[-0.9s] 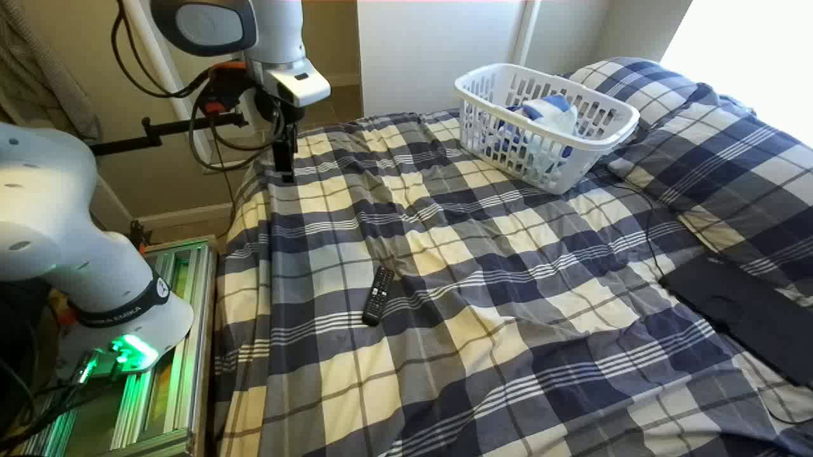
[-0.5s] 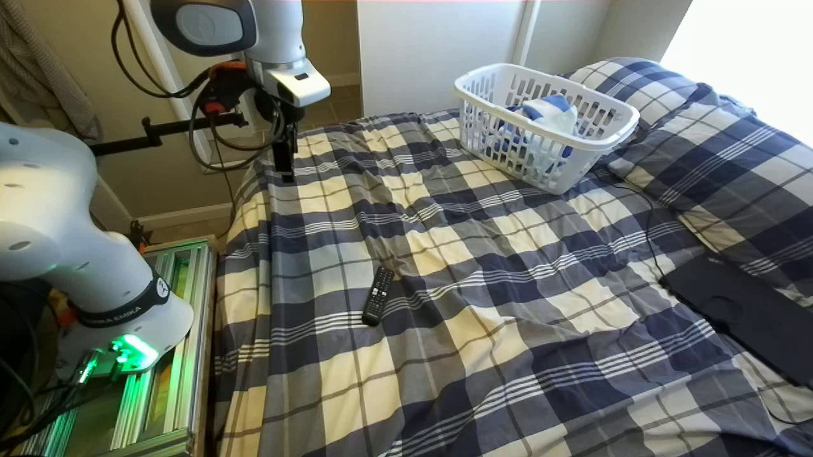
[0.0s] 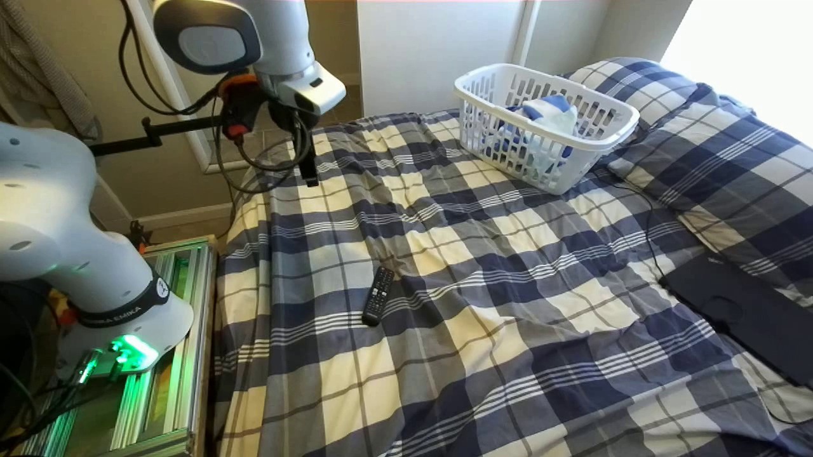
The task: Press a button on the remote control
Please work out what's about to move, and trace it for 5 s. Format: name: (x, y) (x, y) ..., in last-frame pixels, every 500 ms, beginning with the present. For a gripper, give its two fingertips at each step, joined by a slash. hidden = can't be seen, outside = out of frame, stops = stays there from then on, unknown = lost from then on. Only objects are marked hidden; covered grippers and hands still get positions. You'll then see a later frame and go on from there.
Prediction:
gripper: (314, 185)/(310, 156) (331, 212)/(324, 191) (339, 221)/(338, 218) (348, 246)/(348, 243) (351, 258)/(351, 256) (353, 259)/(353, 257) (360, 275)/(360, 273) (371, 277)/(371, 275) (372, 276)/(372, 275) (372, 280)/(372, 278) (373, 283)/(373, 281)

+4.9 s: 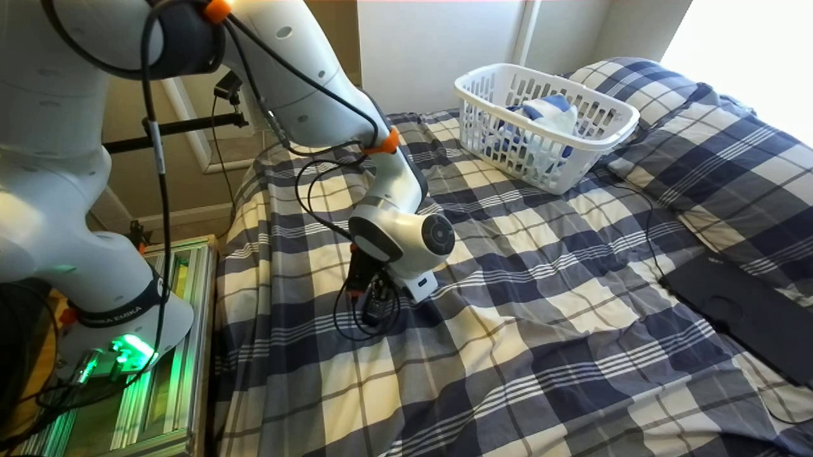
gripper: (373, 283)/(373, 281) (376, 281)/(377, 279) (376, 279)/(376, 277) (376, 279)/(376, 277) (376, 278)/(376, 277) (373, 279)/(373, 278) (366, 285)/(367, 284) (374, 281)/(374, 279) (384, 273)/(383, 263) (390, 258)/(381, 231) (383, 253)/(372, 222)

